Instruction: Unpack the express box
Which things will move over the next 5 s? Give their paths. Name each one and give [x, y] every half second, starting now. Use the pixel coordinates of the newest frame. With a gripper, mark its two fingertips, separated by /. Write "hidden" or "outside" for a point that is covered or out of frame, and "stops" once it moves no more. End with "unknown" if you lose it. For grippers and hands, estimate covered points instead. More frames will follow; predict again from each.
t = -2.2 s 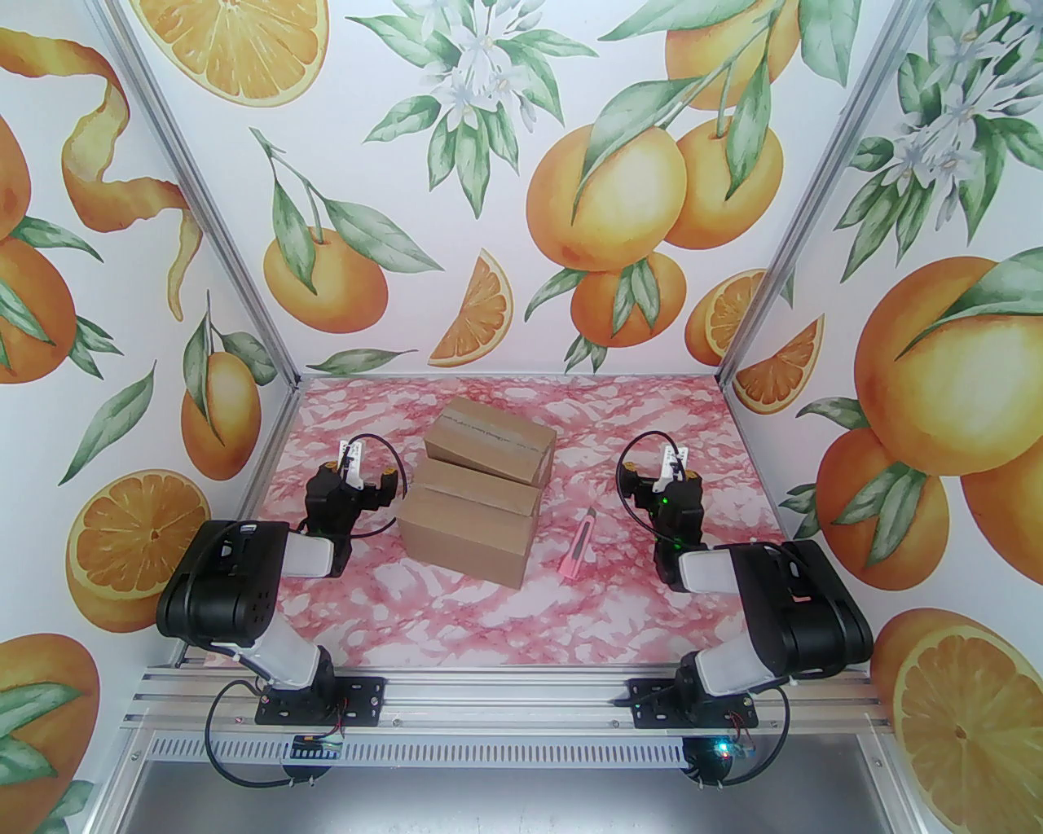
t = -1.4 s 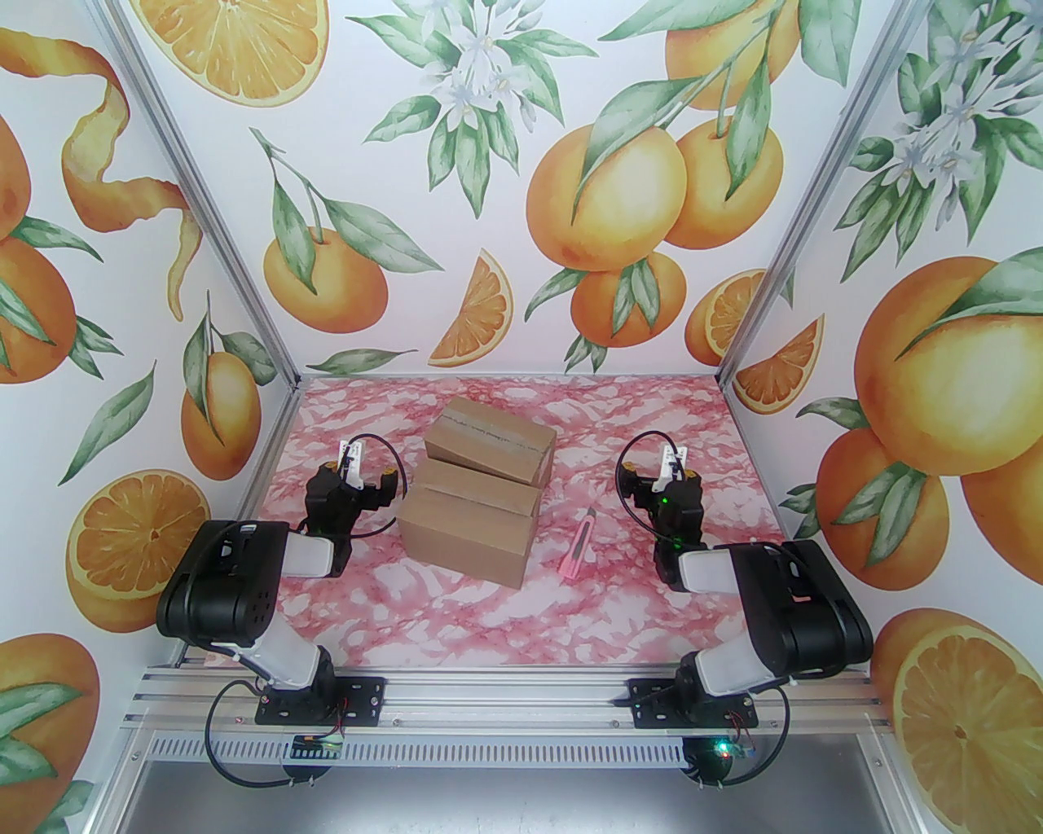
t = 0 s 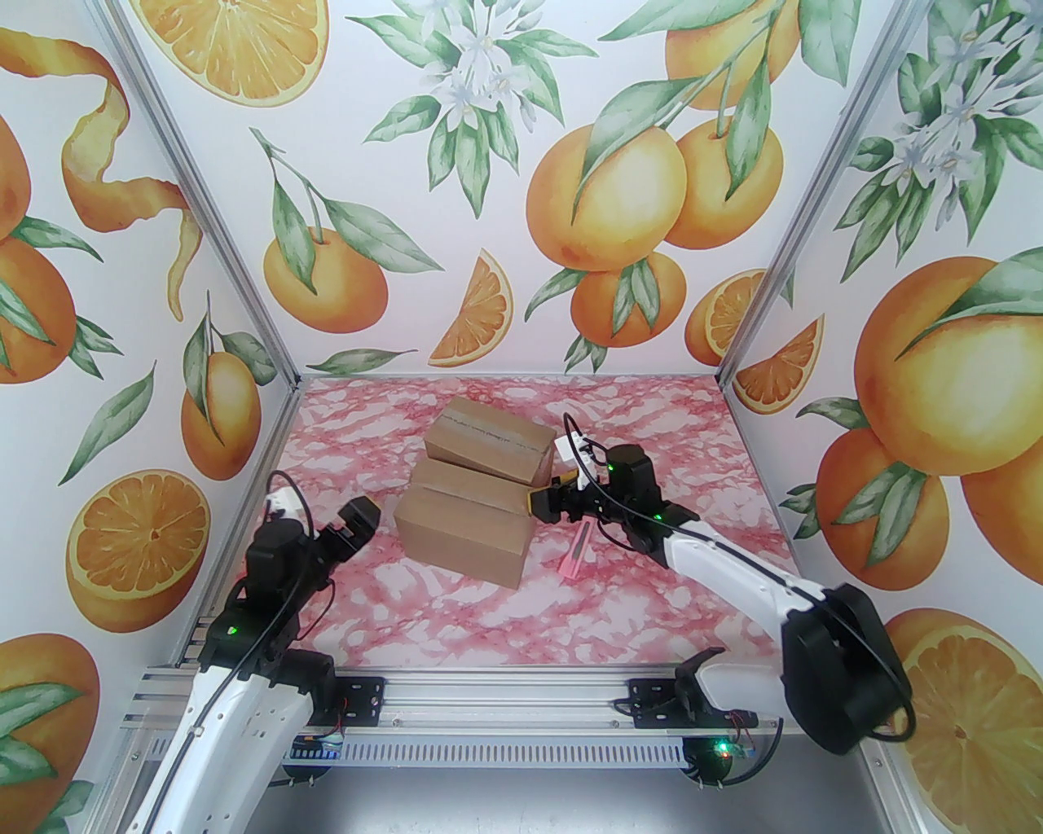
cardboard box with white label: [466, 521] [451, 523] [471, 516] [487, 503] stops
plain taped cardboard box: [489, 451] [484, 453] [507, 450] [544, 443] stops
left gripper: [372, 505]/[365, 500] [417, 515]/[412, 508] [451, 481]/[448, 474] [481, 459]/[479, 453] [472, 459]/[462, 450] [462, 457]/[418, 440] stops
right gripper: [530, 498]/[557, 479] [505, 505]/[535, 481] [502, 521]/[535, 495] [513, 518]/[546, 495] [539, 506]/[579, 493] [577, 533]/[623, 518] [567, 540]/[609, 533] [557, 541]/[598, 536] [551, 532]/[593, 535] [554, 537]/[589, 540] [567, 542]/[582, 543]

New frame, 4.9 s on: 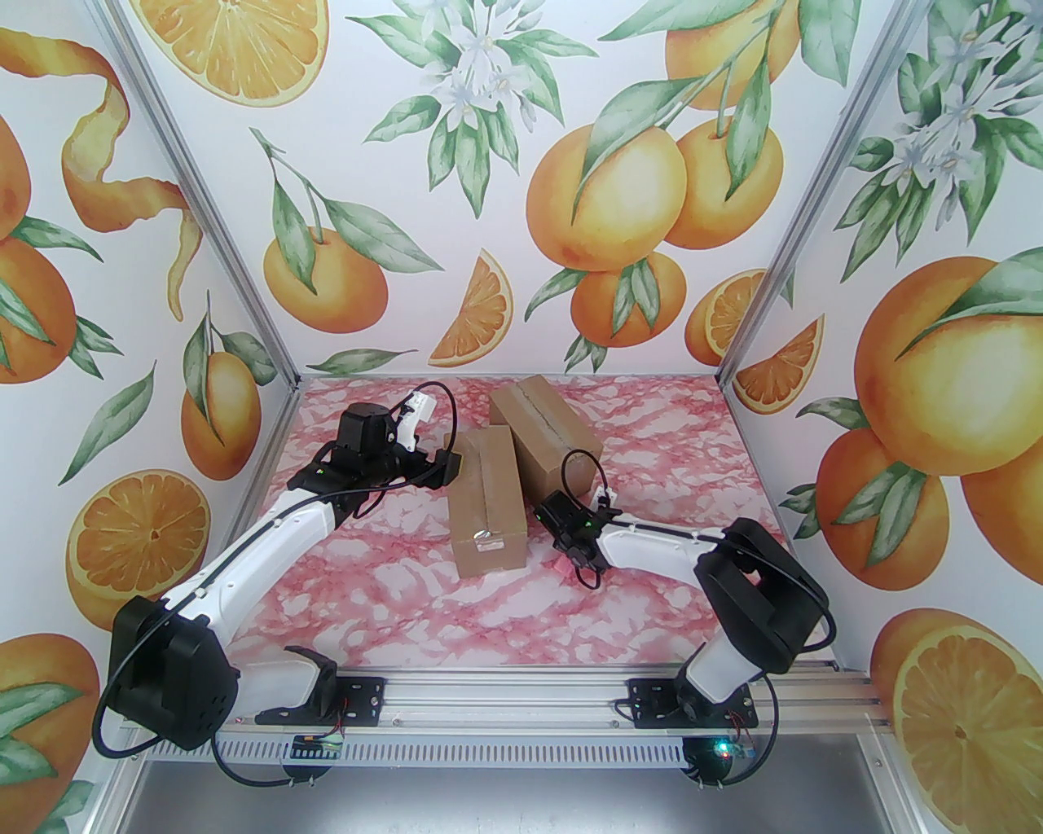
pink utility knife: [574, 544] [577, 543] hidden hidden [559, 428] [559, 427] [558, 425] [557, 424] [555, 423] [554, 418] [567, 379]
left gripper: [461, 463]/[422, 441] [464, 459]/[424, 438] [475, 442]/[434, 419] [503, 432]/[465, 406] [540, 430]/[507, 402] [546, 426]/[522, 402] [545, 421]/[530, 405] [543, 416]/[538, 407] [540, 414]/[537, 406] [540, 403]/[537, 397] [550, 351]/[547, 344]
right gripper: [566, 541]/[582, 542] [571, 540]/[584, 542] [592, 535]/[605, 536] [588, 506]/[601, 505] [560, 460]/[574, 458] [550, 450]/[571, 442] [544, 448]/[574, 435] [539, 447]/[576, 428] [531, 447]/[579, 424] [540, 446]/[595, 423] [589, 422]/[625, 416]

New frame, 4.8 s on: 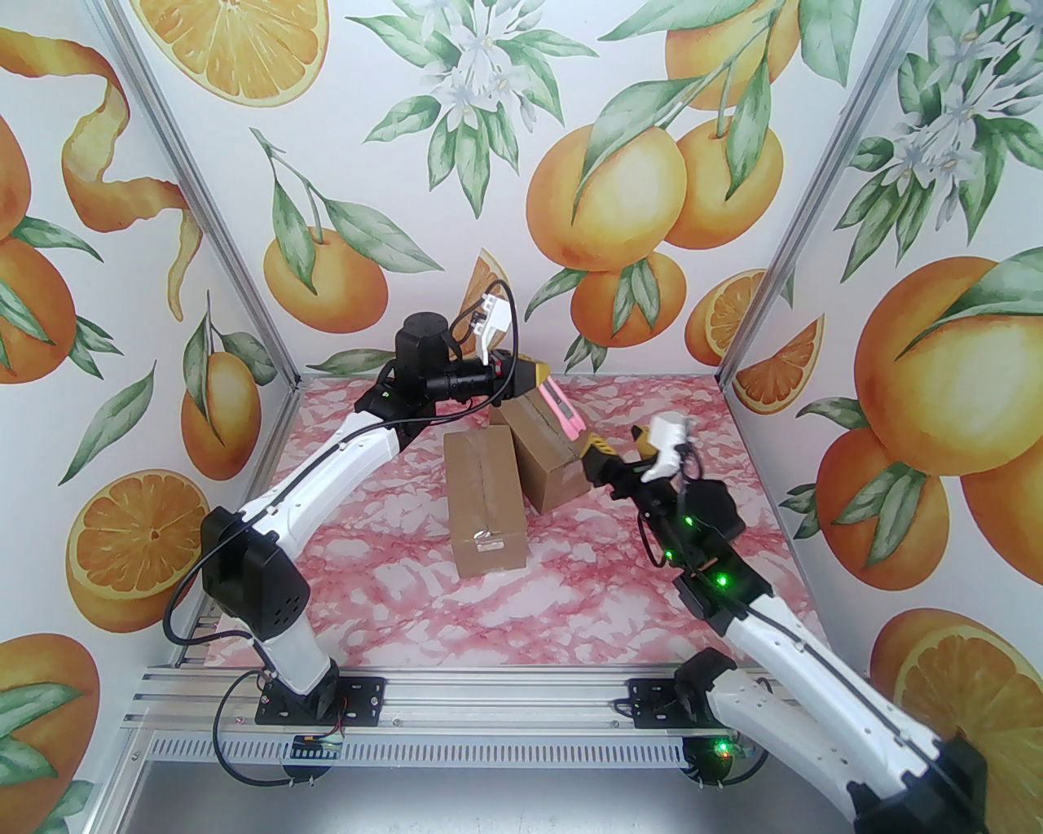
pink utility knife: [561, 406] [577, 339] [598, 308] [603, 305] [606, 309] [608, 309] [610, 309] [611, 309] [612, 311] [618, 335] [598, 377]
left gripper: [548, 376]/[544, 370] [554, 311]/[551, 305] [565, 282]/[562, 275] [567, 277]/[564, 270] [570, 280]/[567, 274] [571, 280]/[568, 274] [572, 280]/[569, 274] [573, 280]/[570, 274] [571, 285]/[551, 277] [523, 312]/[484, 298] [501, 342]/[482, 323]
right gripper: [587, 438]/[636, 428] [593, 397]/[608, 396] [574, 347]/[600, 357] [583, 305]/[608, 321] [590, 288]/[603, 306] [597, 289]/[605, 303] [603, 290]/[607, 301] [607, 290]/[609, 301] [611, 292]/[613, 302] [612, 319]/[617, 326] [580, 367]/[589, 368]

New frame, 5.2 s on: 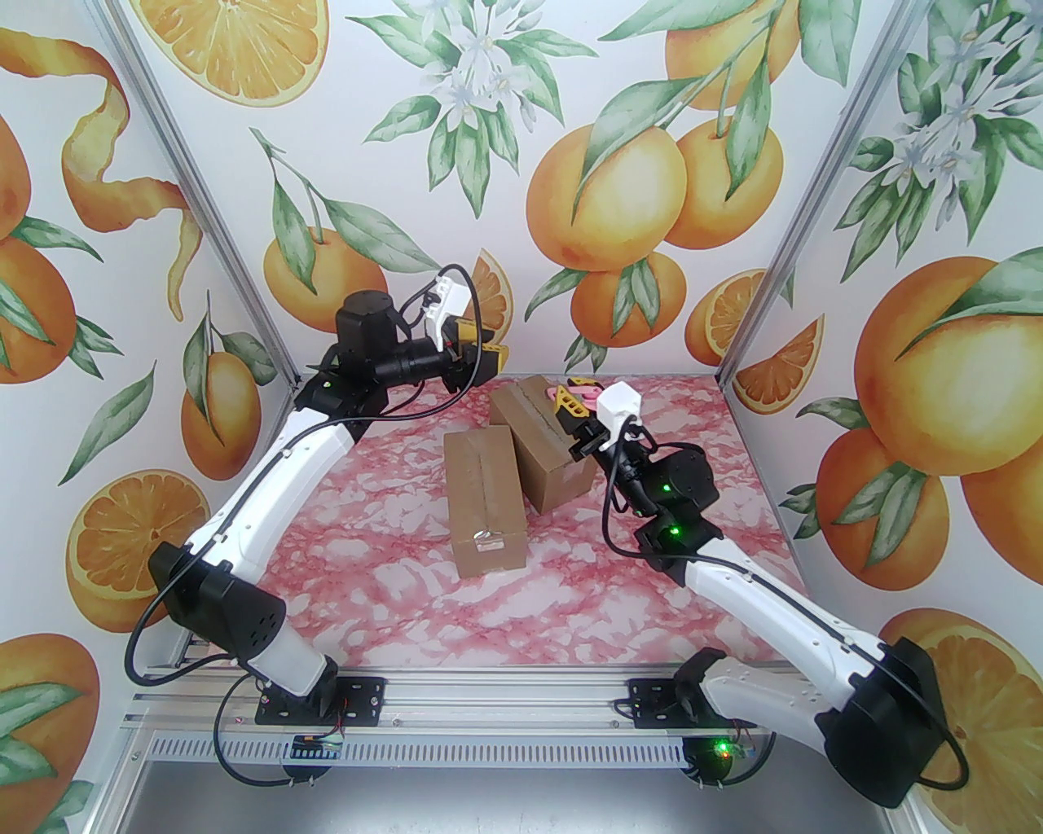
cardboard box with white label: [487, 502] [487, 502] [487, 502] [502, 505] [513, 508] stops
pink utility knife: [582, 396] [544, 402] [505, 409] hidden hidden hidden hidden hidden hidden hidden hidden
left gripper: [507, 353]/[494, 334] [479, 406]/[472, 393] [451, 459]/[450, 453] [466, 477]/[464, 470] [475, 482]/[474, 476] [467, 451]/[465, 444] stops
right gripper: [559, 389]/[569, 386] [519, 397]/[529, 393] [479, 404]/[489, 401] [484, 405]/[493, 402] [484, 406]/[494, 403] [473, 410]/[483, 407] [474, 418]/[484, 414] [475, 422]/[484, 418] [476, 429]/[486, 425] [479, 438]/[489, 435] [482, 446]/[491, 443]

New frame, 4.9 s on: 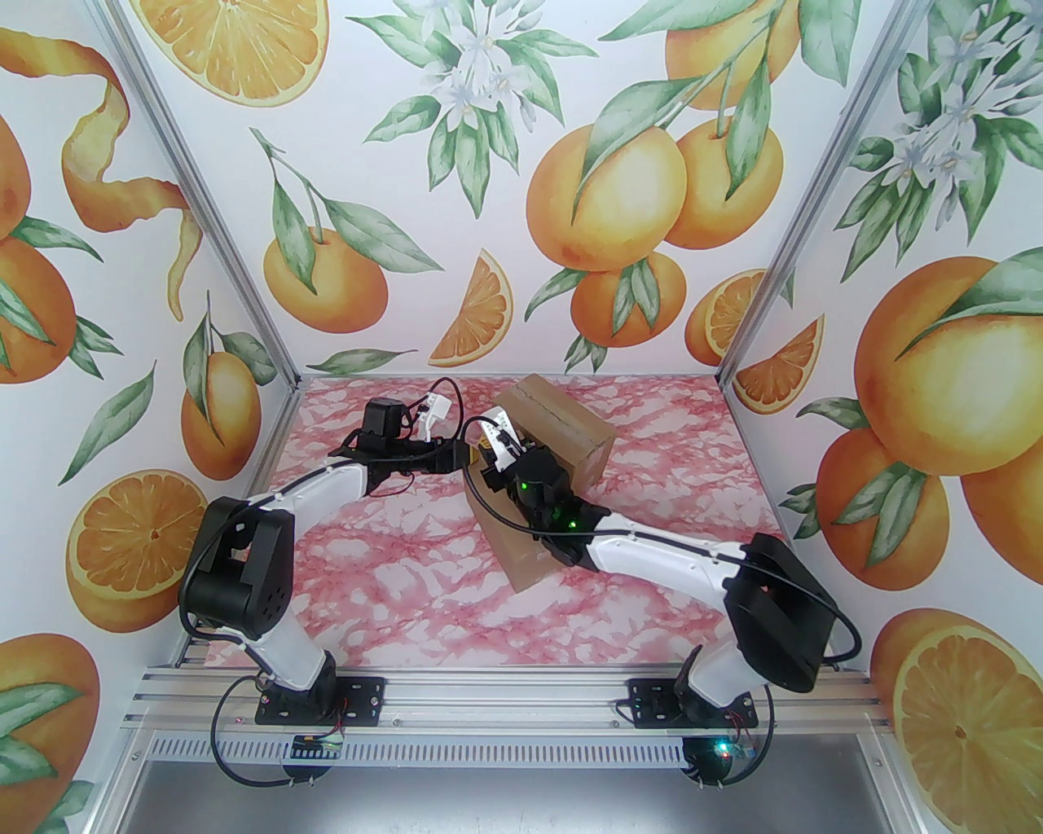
right gripper: [481, 445]/[491, 441] [486, 451]/[495, 448] [494, 462]/[504, 458] [502, 475]/[512, 472] [512, 486]/[522, 483] [525, 493]/[535, 490] [534, 501]/[544, 498] [542, 506]/[551, 503] [551, 512]/[560, 509] [558, 517]/[567, 513] [564, 522]/[573, 518]

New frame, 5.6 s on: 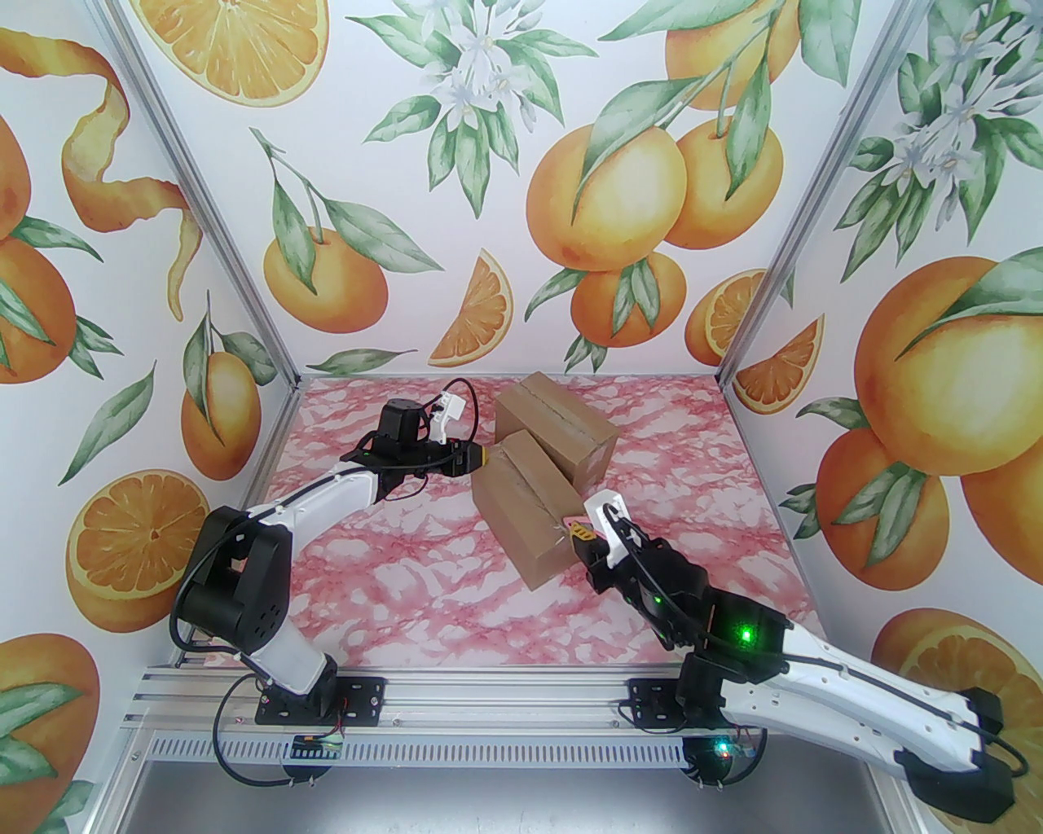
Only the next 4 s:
cardboard box with white label: [531, 508] [532, 508] [532, 504] [529, 495] [515, 495] stops
pink utility knife: [595, 536] [603, 542] [614, 552] [632, 551] [631, 527] [627, 514] [621, 506] stops
left gripper: [489, 459]/[487, 453] [489, 459]/[487, 453] [486, 458]/[484, 452] [478, 457]/[476, 451] [464, 472]/[461, 465] [475, 497]/[474, 469] [504, 531]/[507, 465] [524, 535]/[539, 466] [529, 534]/[549, 467]
right gripper: [572, 528]/[580, 523] [576, 534]/[585, 529] [586, 546]/[594, 541] [605, 546]/[614, 541] [609, 520]/[618, 516] [608, 507]/[617, 503] [604, 501]/[612, 498] [606, 500]/[614, 497] [608, 494]/[616, 490]

